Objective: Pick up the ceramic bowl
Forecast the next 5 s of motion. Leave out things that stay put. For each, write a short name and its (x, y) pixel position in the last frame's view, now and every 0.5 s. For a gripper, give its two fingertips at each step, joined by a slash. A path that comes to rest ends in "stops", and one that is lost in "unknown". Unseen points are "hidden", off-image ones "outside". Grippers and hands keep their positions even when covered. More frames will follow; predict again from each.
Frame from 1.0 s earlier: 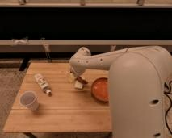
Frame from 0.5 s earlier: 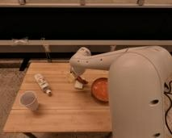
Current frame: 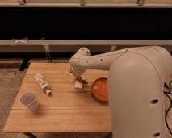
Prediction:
orange ceramic bowl: (105, 90) (105, 90) (105, 90) (105, 90) (105, 90) (105, 90) (105, 90) (105, 90) (105, 90) (104, 88) (102, 87)
robot's right gripper: (70, 83)/(82, 72) (70, 83)/(82, 72) (70, 83)/(82, 72) (71, 82)/(82, 72) (82, 80)/(95, 71) (98, 81)/(112, 74) (108, 85)/(123, 81) (108, 89)/(122, 87) (110, 89)/(117, 88) (114, 85)/(115, 85) (112, 83)/(113, 83)

